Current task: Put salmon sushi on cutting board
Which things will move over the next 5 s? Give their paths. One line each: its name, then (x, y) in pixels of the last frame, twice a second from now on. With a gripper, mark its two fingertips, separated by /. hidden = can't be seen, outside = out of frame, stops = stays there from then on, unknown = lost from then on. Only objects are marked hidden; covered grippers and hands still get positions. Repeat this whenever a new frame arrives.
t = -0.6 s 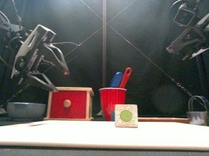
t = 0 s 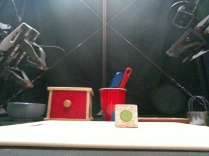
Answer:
salmon sushi toy: hidden hidden hidden hidden hidden hidden hidden (1, 97) (37, 101) (76, 111) (84, 114)
left gripper: (43, 69)/(31, 86) (32, 78)/(24, 89) (22, 88)/(17, 92) (10, 95)/(7, 94) (2, 99)/(0, 98) (0, 101)/(0, 101) (1, 100)/(0, 101) (3, 100)/(0, 100) (52, 104)/(29, 105) (90, 113)/(68, 115) (97, 116)/(75, 118)
right gripper: (167, 53)/(170, 56) (166, 55)/(169, 58) (165, 57)/(169, 60) (163, 59)/(167, 62) (163, 61)/(166, 64) (164, 65)/(167, 67) (164, 65)/(167, 68) (164, 65)/(167, 68) (165, 67)/(169, 70) (167, 68)/(170, 71) (168, 69)/(171, 72)

